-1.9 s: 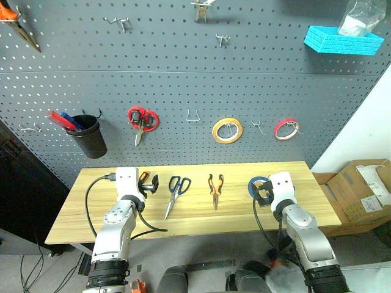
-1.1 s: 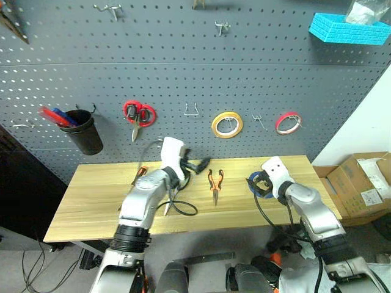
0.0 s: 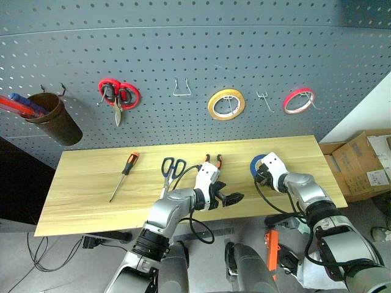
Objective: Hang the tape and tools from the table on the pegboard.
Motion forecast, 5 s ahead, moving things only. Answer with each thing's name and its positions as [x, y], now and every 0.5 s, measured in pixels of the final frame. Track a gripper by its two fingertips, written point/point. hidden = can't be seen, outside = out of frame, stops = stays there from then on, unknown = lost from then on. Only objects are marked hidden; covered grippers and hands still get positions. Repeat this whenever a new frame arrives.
blue tape roll: [265, 167] [273, 177] [278, 139] [255, 128] [249, 129] [250, 129] [251, 127] [254, 119] [258, 114] stops
orange and black pliers: [213, 173] [213, 175] [209, 184] [208, 186] [208, 187] [209, 186] [210, 185] [210, 179] [210, 174] stops
blue-handled scissors: [170, 177] [169, 179] [167, 192] [168, 193] [168, 194] [168, 194] [169, 191] [168, 186] [168, 181] stops
orange and black screwdriver: [125, 176] [124, 179] [125, 192] [126, 194] [126, 194] [127, 194] [127, 190] [125, 184] [123, 179] stops
left gripper: [226, 184]/[244, 195] [227, 179]/[244, 192] [214, 145]/[229, 155] [209, 139]/[225, 147] [209, 140]/[226, 147] [203, 146]/[220, 154] [173, 180]/[192, 184] [172, 190]/[191, 196] [168, 192]/[188, 197] [166, 192]/[186, 197] [164, 193]/[184, 197]
right gripper: [255, 178]/[265, 168] [263, 190]/[270, 184] [260, 155]/[267, 150] [240, 145]/[248, 138] [237, 147]/[254, 135] [232, 158]/[253, 144] [209, 177]/[228, 170] [207, 186]/[224, 179] [206, 179]/[222, 173] [203, 175]/[220, 170] [202, 174]/[219, 169]

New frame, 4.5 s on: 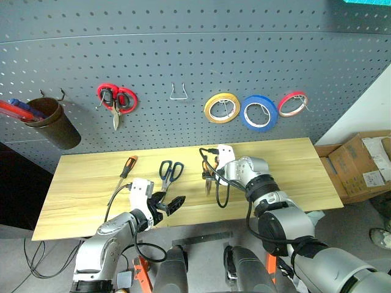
blue tape roll: [258, 113] [261, 113] [265, 113] [266, 114] [266, 114] [267, 114] [268, 115] [265, 117] [263, 125] [266, 131] [267, 132]
orange and black pliers: [210, 174] [212, 175] [213, 175] [214, 176] [215, 176] [216, 175] [211, 177] [220, 152] [209, 90] [189, 63] [194, 57]
blue-handled scissors: [168, 181] [170, 180] [171, 179] [172, 179] [173, 179] [173, 179] [174, 179] [172, 181] [173, 186] [176, 187] [178, 187]
orange and black screwdriver: [123, 179] [125, 178] [126, 177] [127, 176] [127, 176] [128, 176] [128, 176] [128, 177] [130, 182] [134, 183] [136, 182]
left gripper: [166, 192]/[186, 197] [164, 193]/[184, 197] [163, 193]/[183, 197] [162, 193]/[183, 197] [162, 194]/[182, 198] [161, 195]/[181, 199] [160, 192]/[180, 196] [152, 174]/[169, 177] [133, 132]/[143, 133] [143, 123]/[153, 122] [157, 134]/[175, 131]
right gripper: [203, 175]/[220, 170] [202, 174]/[219, 169] [201, 172]/[219, 168] [203, 173]/[219, 169] [206, 176]/[221, 172] [210, 176]/[220, 173] [208, 180]/[215, 178] [216, 163]/[227, 158] [202, 106]/[218, 97] [184, 78]/[200, 70] [188, 70]/[203, 63]

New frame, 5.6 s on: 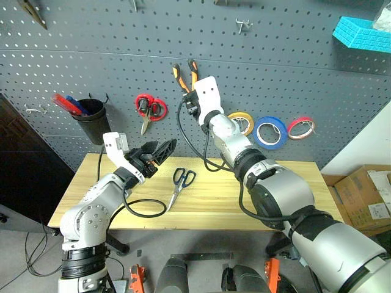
blue tape roll: [270, 133] [271, 133] [272, 132] [274, 130] [276, 120] [280, 118] [281, 117] [278, 116] [269, 113] [264, 112] [261, 112]
orange and black pliers: [189, 87] [191, 52] [196, 50] [206, 66] [207, 51] [202, 78] [204, 77] [198, 77] [187, 78] [181, 78] [180, 78]
blue-handled scissors: [181, 186] [181, 186] [182, 185] [183, 184] [182, 177] [181, 175] [181, 174] [179, 175] [173, 177] [170, 178] [170, 178]
orange and black screwdriver: [139, 180] [140, 180] [140, 179] [141, 177] [139, 171] [138, 169] [138, 168] [135, 170] [128, 173] [125, 175] [125, 175]
left gripper: [158, 141]/[177, 139] [160, 138]/[178, 137] [160, 139]/[179, 138] [159, 143]/[178, 142] [156, 147]/[174, 145] [153, 149]/[172, 146] [153, 147]/[172, 144] [151, 154]/[172, 154] [141, 182]/[162, 183] [156, 181]/[177, 183] [158, 181]/[176, 185]
right gripper: [185, 96]/[197, 92] [186, 66]/[199, 62] [190, 65]/[204, 61] [200, 79]/[211, 76] [200, 63]/[213, 62] [195, 89]/[208, 87] [191, 103]/[219, 96] [212, 142]/[238, 131] [210, 188]/[225, 167] [207, 185]/[222, 162] [212, 208]/[221, 181]

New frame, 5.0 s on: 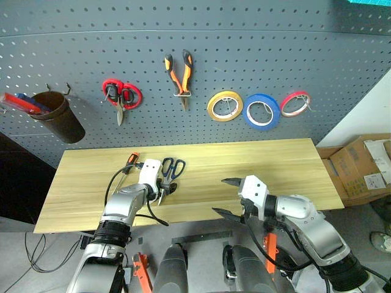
blue tape roll: [261, 112] [261, 112] [261, 112] [262, 125] [267, 134] [267, 136] [266, 136] [264, 136] [260, 131] [268, 116] [265, 100]
orange and black pliers: [180, 78] [180, 78] [180, 78] [191, 95] [201, 105] [203, 107] [202, 108] [200, 108] [193, 103] [190, 82] [174, 62]
blue-handled scissors: [170, 178] [166, 174] [163, 170] [139, 144] [127, 119] [139, 121] [147, 127] [147, 129] [141, 125] [131, 109] [108, 96]
orange and black screwdriver: [125, 175] [124, 175] [124, 176] [133, 181] [140, 184] [141, 185] [142, 186] [141, 186] [135, 184] [130, 175] [118, 169]
left gripper: [158, 181]/[176, 185] [157, 182]/[168, 185] [154, 183]/[159, 184] [130, 164]/[136, 165] [123, 142]/[128, 142] [135, 142]/[140, 143] [139, 146]/[148, 147] [128, 145]/[151, 145] [119, 165]/[144, 165] [113, 160]/[136, 161] [115, 160]/[137, 161]
right gripper: [212, 208]/[221, 181] [210, 198]/[222, 172] [207, 186]/[222, 161] [207, 164]/[230, 141] [205, 147]/[227, 124] [207, 142]/[229, 120] [210, 141]/[232, 120] [208, 146]/[231, 125] [192, 169]/[214, 146] [164, 176]/[179, 152] [185, 176]/[202, 156]

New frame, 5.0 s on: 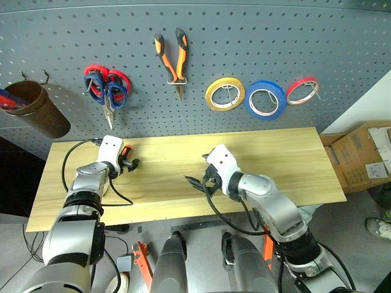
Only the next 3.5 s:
blue tape roll: [265, 100] [266, 100] [268, 100] [265, 114] [266, 124] [267, 131] [267, 134] [267, 138]
orange and black pliers: [174, 62] [175, 62] [177, 61] [187, 78] [195, 91] [200, 98] [203, 103] [205, 109]
blue-handled scissors: [108, 96] [108, 96] [111, 95] [125, 101] [135, 109] [145, 117] [152, 121] [156, 126]
orange and black screwdriver: [118, 169] [119, 169] [125, 168] [109, 116] [82, 80] [86, 98] [94, 103] [101, 109]
left gripper: [115, 160]/[137, 161] [119, 159]/[133, 161] [125, 156]/[131, 157] [107, 112]/[114, 112] [68, 65]/[86, 64] [60, 73]/[85, 70] [69, 78]/[96, 75] [130, 146]/[158, 145]
right gripper: [185, 176]/[202, 156] [188, 175]/[206, 154] [190, 173]/[207, 151] [173, 137]/[197, 116] [171, 126]/[194, 105] [175, 121]/[199, 102] [177, 125]/[200, 104] [208, 155]/[230, 138]

